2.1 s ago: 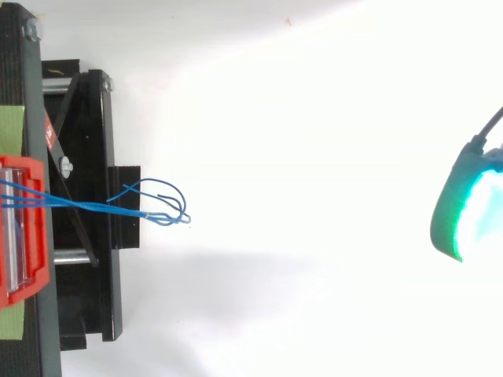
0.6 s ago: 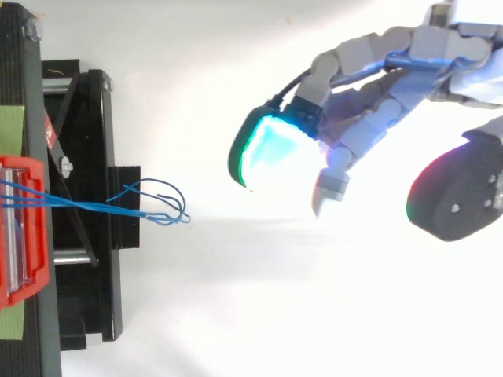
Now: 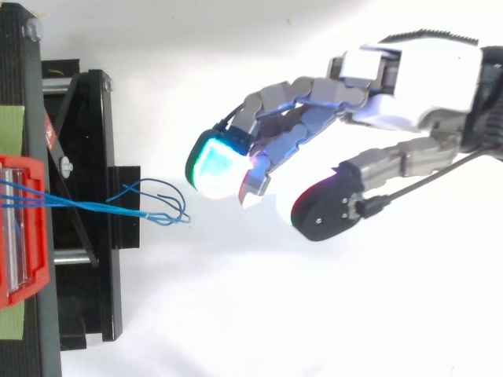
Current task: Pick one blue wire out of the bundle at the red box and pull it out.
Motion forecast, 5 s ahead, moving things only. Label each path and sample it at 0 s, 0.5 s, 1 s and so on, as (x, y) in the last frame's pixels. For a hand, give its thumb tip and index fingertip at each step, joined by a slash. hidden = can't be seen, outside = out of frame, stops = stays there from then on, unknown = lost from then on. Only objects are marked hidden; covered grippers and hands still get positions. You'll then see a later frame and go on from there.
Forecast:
robot hand: (286, 222)/(212, 192) (242, 237)/(171, 208) (187, 246)/(123, 212) (186, 261)/(128, 226) (184, 277)/(132, 240) (182, 282)/(136, 246) (175, 245)/(141, 219) (172, 237)/(137, 208) (174, 250)/(136, 223) (173, 258)/(134, 235) (167, 262)/(128, 240)

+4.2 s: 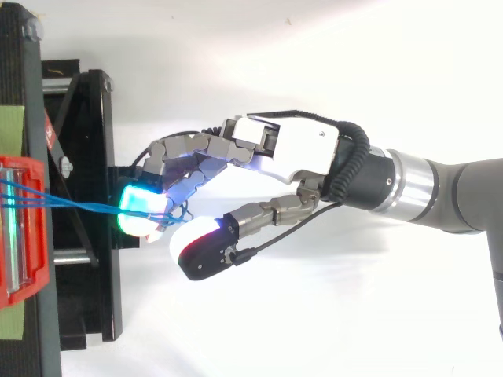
robot hand: (176, 256)/(137, 232) (171, 260)/(132, 237) (165, 263)/(126, 243) (160, 267)/(121, 248) (155, 263)/(115, 246) (152, 258)/(114, 246) (149, 251)/(114, 246) (147, 247)/(116, 245) (146, 243)/(118, 245) (148, 234)/(121, 241) (152, 238)/(123, 242)

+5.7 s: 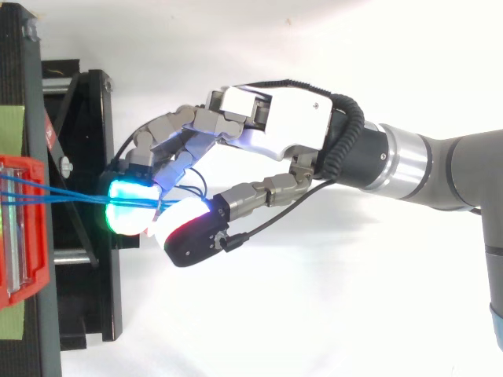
blue wire bundle: (105, 200) (105, 198) (103, 197) (102, 198) (101, 201) (101, 207) (101, 211) stops
robot hand: (160, 243)/(127, 230) (162, 239)/(128, 226) (161, 236)/(129, 222) (160, 231)/(129, 216) (159, 231)/(128, 215) (159, 243)/(127, 227) (160, 249)/(127, 232) (161, 249)/(127, 232) (163, 256)/(130, 240) (162, 255)/(129, 240) (158, 247)/(129, 238)

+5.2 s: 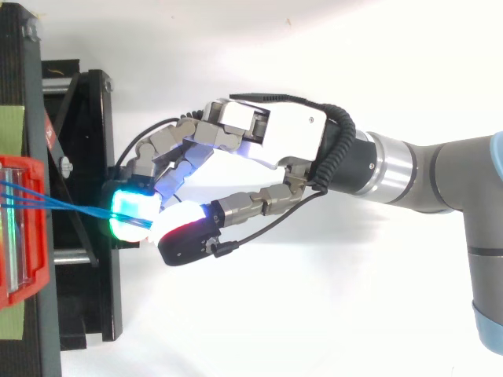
blue wire bundle: (101, 213) (101, 213) (101, 215) (101, 214) (102, 215) (104, 217) (106, 220) (106, 225) (108, 224) (109, 223) (112, 221)
robot hand: (155, 242)/(130, 237) (157, 245)/(131, 240) (153, 251)/(128, 246) (145, 248)/(123, 244) (145, 253)/(122, 243) (145, 261)/(121, 243) (149, 266)/(127, 242) (153, 264)/(141, 245) (154, 260)/(142, 245) (155, 256)/(144, 244) (158, 254)/(148, 244)

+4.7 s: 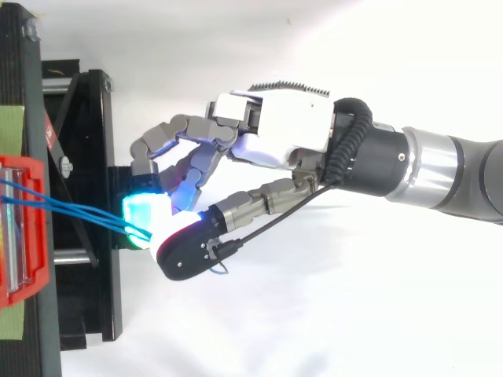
blue wire bundle: (110, 222) (113, 221) (111, 219) (108, 218) (106, 216) (102, 214) (99, 214) (99, 211) (104, 215) stops
robot hand: (155, 254)/(145, 244) (159, 254)/(150, 244) (160, 256)/(150, 243) (159, 258)/(150, 242) (158, 261)/(149, 241) (144, 263)/(134, 242) (138, 261)/(128, 241) (136, 251)/(124, 237) (128, 235)/(116, 235) (129, 235)/(118, 236) (131, 240)/(118, 235)

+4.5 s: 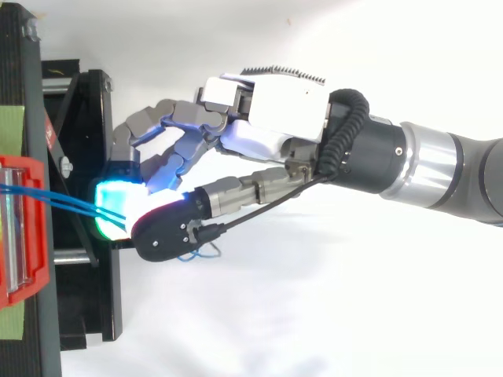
blue wire bundle: (107, 217) (104, 216) (102, 215) (101, 214) (100, 210) (100, 207) (101, 212) (102, 212) (102, 212) (107, 213) (108, 211)
robot hand: (129, 235)/(118, 236) (131, 240)/(118, 235) (133, 244)/(118, 234) (136, 251)/(117, 233) (133, 245)/(112, 227) (128, 234)/(109, 222) (134, 242)/(115, 229) (135, 242)/(119, 230) (132, 241)/(119, 230) (140, 249)/(129, 229) (136, 241)/(131, 228)

